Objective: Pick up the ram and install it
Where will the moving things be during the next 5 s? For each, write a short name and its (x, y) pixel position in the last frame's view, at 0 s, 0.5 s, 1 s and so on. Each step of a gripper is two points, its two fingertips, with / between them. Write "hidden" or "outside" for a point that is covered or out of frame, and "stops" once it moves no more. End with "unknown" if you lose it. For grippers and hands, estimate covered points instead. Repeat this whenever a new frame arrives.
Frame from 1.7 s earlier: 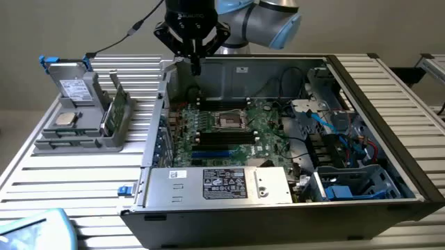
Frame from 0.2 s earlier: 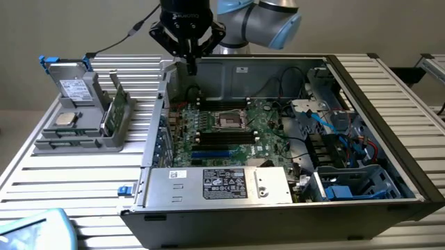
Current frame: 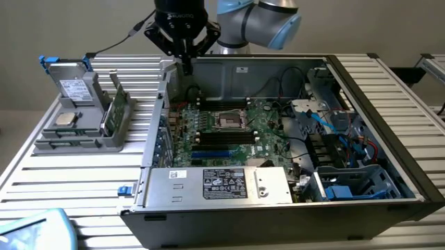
gripper: (188, 72)/(188, 72) (177, 72)/(177, 72) (166, 72)/(165, 72) (154, 72)/(153, 72) (141, 72)/(141, 72) (129, 72)/(129, 72) (118, 72)/(117, 72) (106, 72)/(106, 72) (94, 73)/(94, 73) (83, 73)/(83, 73) (72, 73)/(71, 73)

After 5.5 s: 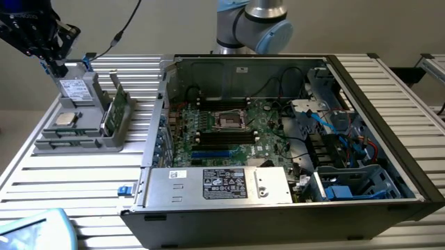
gripper: (61, 73)/(60, 73) (51, 74)/(51, 74) (46, 75)/(46, 75) (45, 77)/(44, 77) (43, 79)/(43, 79) stops

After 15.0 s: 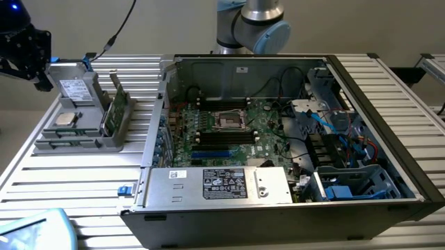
gripper: (46, 88)/(46, 88) (46, 88)/(46, 88) (46, 88)/(46, 88) (46, 87)/(44, 91) (47, 84)/(42, 93) (49, 86)/(44, 95) (51, 90)/(46, 99) (53, 93)/(48, 102) (54, 95)/(49, 104) (56, 98)/(50, 107) (58, 101)/(52, 110)

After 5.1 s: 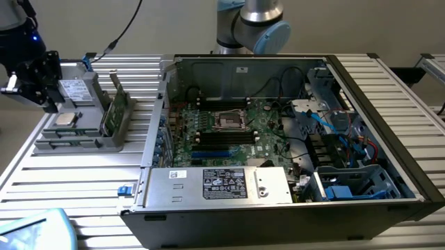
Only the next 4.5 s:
gripper: (59, 101)/(52, 110) (59, 103)/(52, 112) (58, 103)/(51, 112) (58, 105)/(51, 114) (59, 108)/(52, 117) (59, 111)/(53, 121) (59, 115)/(53, 124) (60, 118)/(55, 127) (61, 121)/(57, 130) (63, 123)/(59, 132)

